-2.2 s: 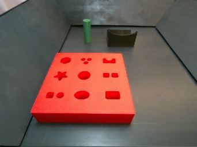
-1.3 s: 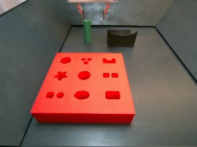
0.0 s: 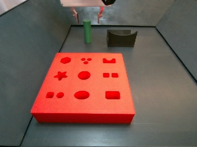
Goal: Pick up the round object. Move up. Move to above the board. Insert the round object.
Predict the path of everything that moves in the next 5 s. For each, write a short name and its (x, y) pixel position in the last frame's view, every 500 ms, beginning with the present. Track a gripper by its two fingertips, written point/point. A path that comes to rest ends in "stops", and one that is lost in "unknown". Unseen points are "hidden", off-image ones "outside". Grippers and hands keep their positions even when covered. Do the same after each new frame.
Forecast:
green cylinder peg: (87, 31) (87, 31) (87, 31) (87, 30) (87, 23) (88, 16) (88, 9) (88, 6) (88, 3) (88, 0) (90, 0)
gripper: (98, 23)/(80, 23) (97, 24)/(79, 24) (91, 26)/(83, 26) (92, 25)/(83, 25) (92, 24)/(84, 24) (92, 12)/(84, 12) outside outside outside outside outside

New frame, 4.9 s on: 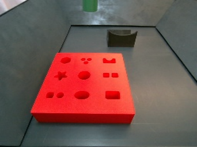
green cylinder peg: (90, 0) (91, 0) (89, 2) (90, 20) (91, 37) (89, 46) (88, 53) (86, 56) (83, 59) (81, 61) (79, 63)
gripper: outside outside outside (99, 11)/(82, 11) (99, 31)/(83, 31) (98, 42)/(82, 43) (96, 47)/(80, 48) (94, 50)/(79, 51) (90, 53)/(75, 53) (88, 55)/(72, 55) (87, 60)/(73, 60)

